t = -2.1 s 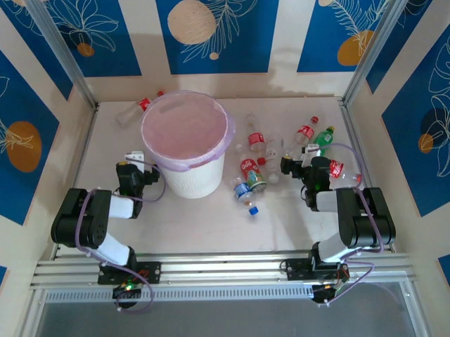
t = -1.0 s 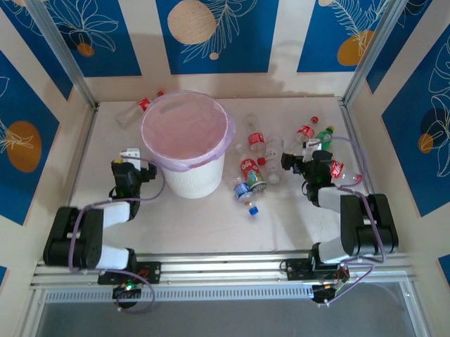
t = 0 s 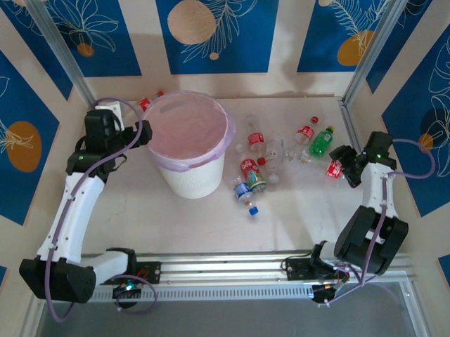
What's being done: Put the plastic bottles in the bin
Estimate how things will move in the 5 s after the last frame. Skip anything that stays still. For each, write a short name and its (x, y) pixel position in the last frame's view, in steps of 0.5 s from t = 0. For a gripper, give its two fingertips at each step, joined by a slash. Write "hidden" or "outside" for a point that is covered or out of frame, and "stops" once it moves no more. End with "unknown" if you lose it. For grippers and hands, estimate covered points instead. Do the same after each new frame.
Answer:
white bin with purple liner: (188, 143) (188, 143) (188, 143) (188, 143) (188, 143) (203, 146) (200, 161) (188, 164) stops
clear Coca-Cola bottle with red cap: (335, 169) (335, 169) (333, 167) (329, 158) (322, 143) (294, 125) (285, 121) (269, 117) (253, 103) (243, 98) (205, 94)
robot's left gripper: (117, 130)/(143, 124) (130, 130)/(156, 125) (124, 126)/(152, 124) (114, 117)/(144, 115) (160, 121)/(186, 126) (250, 142)/(267, 153) (255, 140)/(272, 150) (230, 130)/(248, 139) (246, 129)/(260, 138) (248, 127)/(257, 133) (200, 119)/(213, 125)
robot's right gripper: (342, 159)/(354, 177) (334, 162)/(345, 183) (334, 155)/(344, 174) (335, 165)/(343, 177) (334, 150)/(341, 159) (290, 122)/(296, 129) (281, 118)/(286, 125) (265, 115)/(269, 120) (249, 101)/(252, 106) (243, 96)/(249, 104) (278, 89)/(289, 99)

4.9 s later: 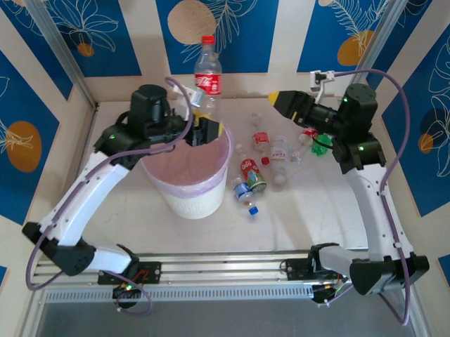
clear Coca-Cola bottle with red cap: (207, 88) (190, 131) (194, 141) (198, 145) (195, 159) (186, 166) (188, 176) stops
green bottle with yellow cap: (324, 140) (324, 140) (324, 140) (324, 140) (324, 140) (325, 139) (325, 139) (320, 135) (279, 124) (259, 119) (252, 117)
robot's left gripper: (209, 117)/(221, 123) (179, 152)/(192, 159) (180, 161)/(192, 169) (185, 164)/(198, 174) (183, 166)/(201, 180) (178, 151)/(199, 169) (169, 144)/(192, 163) (177, 129)/(200, 147) (224, 128)/(240, 139) (243, 126)/(257, 133) (250, 126)/(258, 130)
robot's right gripper: (274, 88)/(284, 98) (285, 116)/(302, 126) (298, 133)/(316, 145) (332, 137)/(347, 152) (329, 136)/(343, 151) (330, 130)/(342, 143) (331, 134)/(339, 144) (333, 126)/(342, 136) (281, 106)/(290, 112) (257, 104)/(262, 109) (254, 101)/(260, 107)

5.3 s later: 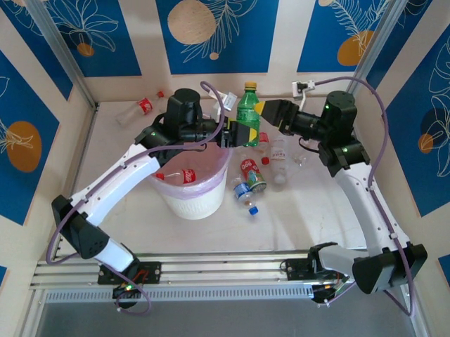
green bottle with yellow cap: (248, 116) (206, 123) (189, 144) (192, 156) (196, 161) hidden hidden hidden hidden hidden hidden
clear Coca-Cola bottle with red cap: (309, 143) (308, 143) (308, 143) (308, 143) (308, 143) (308, 143) (307, 141) (301, 132) (289, 127) (268, 127) (264, 127)
robot's left gripper: (246, 125)/(254, 129) (193, 123)/(205, 128) (177, 154)/(190, 160) (178, 169)/(189, 176) (184, 171)/(195, 178) (180, 165)/(201, 178) (167, 150)/(191, 163) (174, 131)/(199, 140) (221, 131)/(238, 138) (250, 139)/(265, 145) (258, 140)/(267, 143)
robot's right gripper: (261, 98)/(269, 108) (296, 104)/(311, 118) (307, 114)/(325, 130) (315, 119)/(334, 135) (320, 122)/(336, 136) (314, 126)/(329, 140) (315, 131)/(326, 142) (324, 117)/(334, 126) (296, 110)/(305, 117) (274, 105)/(278, 111) (269, 104)/(272, 111)

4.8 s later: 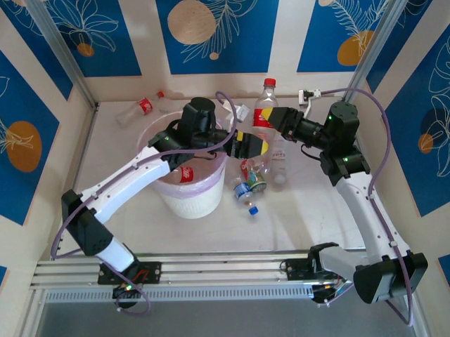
clear Coca-Cola bottle with red cap: (263, 128) (264, 125) (267, 114) (208, 108) (194, 126) (191, 150) (191, 159) (194, 163) (198, 170) stops
clear bottle with white label and cap: (279, 159) (279, 159) (279, 159) (279, 159) (279, 159) (279, 159) (279, 159) (279, 159) (280, 157) (286, 144) (285, 131)
robot's left gripper: (256, 141)/(268, 145) (260, 138)/(268, 141) (257, 126)/(265, 129) (192, 118)/(201, 120) (174, 153)/(183, 156) (174, 169)/(182, 172) (175, 168)/(185, 174) (175, 167)/(196, 178) (173, 151)/(196, 164) (169, 132)/(194, 143) (218, 127)/(237, 135)
robot's right gripper: (269, 105)/(273, 111) (269, 102)/(273, 110) (286, 96)/(292, 107) (302, 101)/(308, 115) (302, 103)/(309, 118) (288, 111)/(302, 126) (273, 133)/(293, 141) (275, 143)/(295, 149) (278, 146)/(292, 151) (292, 124)/(305, 131) (290, 111)/(298, 120)

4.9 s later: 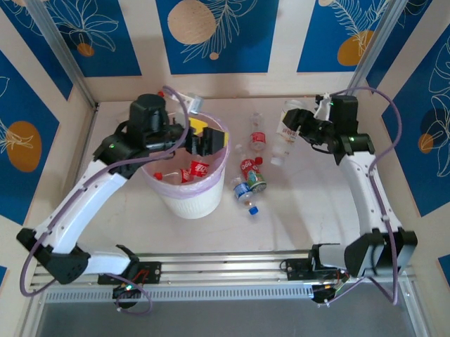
clear bottle with white label and cap: (287, 131) (278, 130) (268, 128) (245, 118) (212, 102) (185, 138) (184, 159) (184, 161) (181, 167) (179, 171) (179, 171)
robot's left gripper: (206, 124)/(226, 132) (245, 130)/(261, 136) (260, 125)/(272, 128) (261, 123)/(270, 125) (206, 100)/(216, 102) (177, 133)/(189, 137) (178, 159)/(189, 163) (182, 157)/(196, 162) (173, 143)/(197, 152) (163, 133)/(189, 139) (168, 127)/(193, 130)
robot's right gripper: (291, 115)/(301, 123) (279, 106)/(282, 114) (268, 106)/(270, 112) (272, 102)/(275, 113) (297, 105)/(303, 118) (301, 110)/(308, 124) (301, 113)/(309, 126) (296, 120)/(307, 134) (278, 131)/(295, 142) (263, 133)/(280, 139) (259, 140)/(273, 144)

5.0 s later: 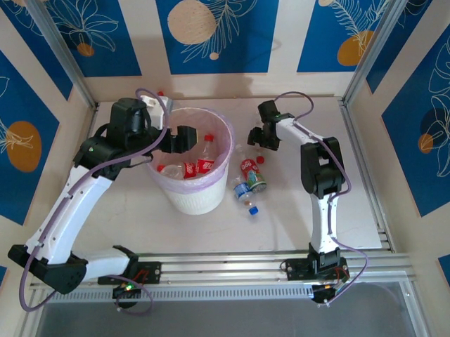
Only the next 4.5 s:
clear bottle with red label and cap: (259, 137) (268, 127) (276, 116) (270, 117) (261, 120) (257, 120) (249, 118) (215, 104) (190, 108) (182, 129)
robot's left gripper: (168, 128)/(193, 130) (178, 120)/(201, 120) (200, 110)/(217, 106) (232, 115)/(246, 112) (253, 118)/(265, 116) (259, 116)/(267, 115) (256, 115)/(263, 114) (214, 95)/(222, 94) (173, 97)/(183, 97) (174, 124)/(184, 125)
robot's right gripper: (259, 140)/(273, 144) (265, 140)/(277, 143) (280, 122)/(290, 127) (269, 126)/(276, 127) (261, 132)/(266, 132) (260, 129)/(264, 130) (259, 127)/(267, 128) (281, 123)/(291, 127) (282, 127)/(293, 133) (283, 131)/(298, 138)

